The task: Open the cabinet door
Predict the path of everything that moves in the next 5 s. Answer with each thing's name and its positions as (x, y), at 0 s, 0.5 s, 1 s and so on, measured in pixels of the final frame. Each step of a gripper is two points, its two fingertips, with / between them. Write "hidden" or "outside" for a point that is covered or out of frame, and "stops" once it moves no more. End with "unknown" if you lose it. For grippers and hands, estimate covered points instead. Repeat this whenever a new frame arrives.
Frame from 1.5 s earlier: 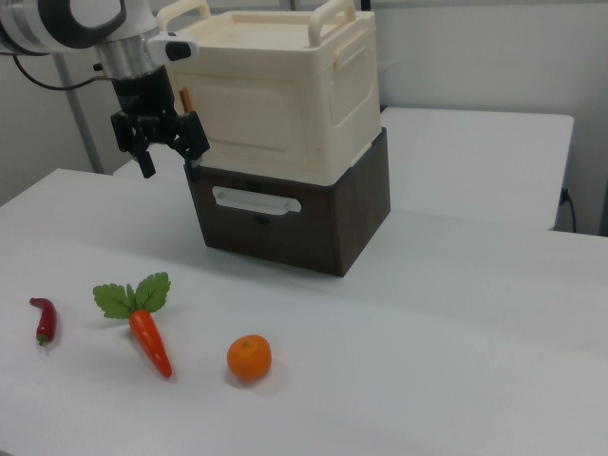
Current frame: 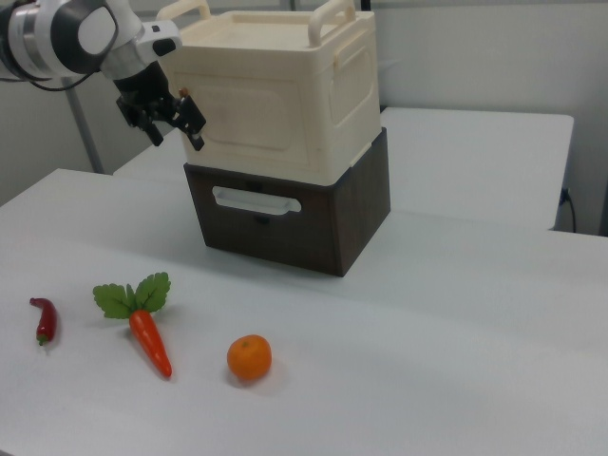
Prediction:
cream cabinet door with orange handle: (243, 121) (243, 121) (243, 121) (243, 121) (243, 121) (240, 122) (236, 124) (233, 126) (230, 128) (228, 133) (230, 141)
gripper: (200, 148)/(162, 144) (204, 112)/(166, 109) (204, 111)/(169, 111) (199, 118)/(185, 118) (192, 118)/(185, 118) (188, 121)/(183, 121) (182, 126)/(172, 125) (180, 105)/(145, 104) (177, 73)/(139, 70) (183, 87)/(146, 83) (176, 115)/(140, 112)

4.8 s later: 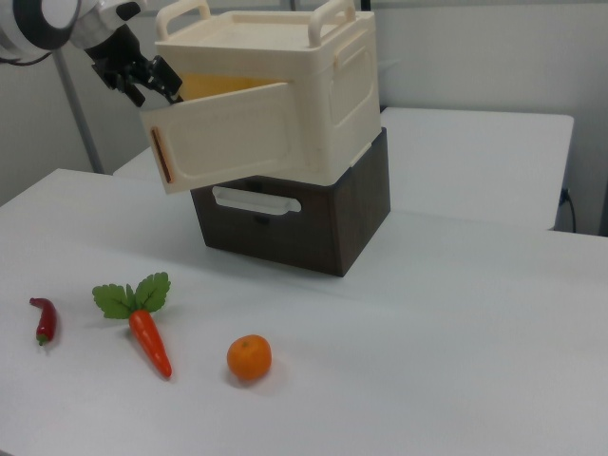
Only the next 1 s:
cream cabinet door with orange handle: (226, 138) (237, 147) (247, 157)
gripper: (180, 106)/(144, 103) (171, 129)/(133, 128) (167, 171)/(128, 167)

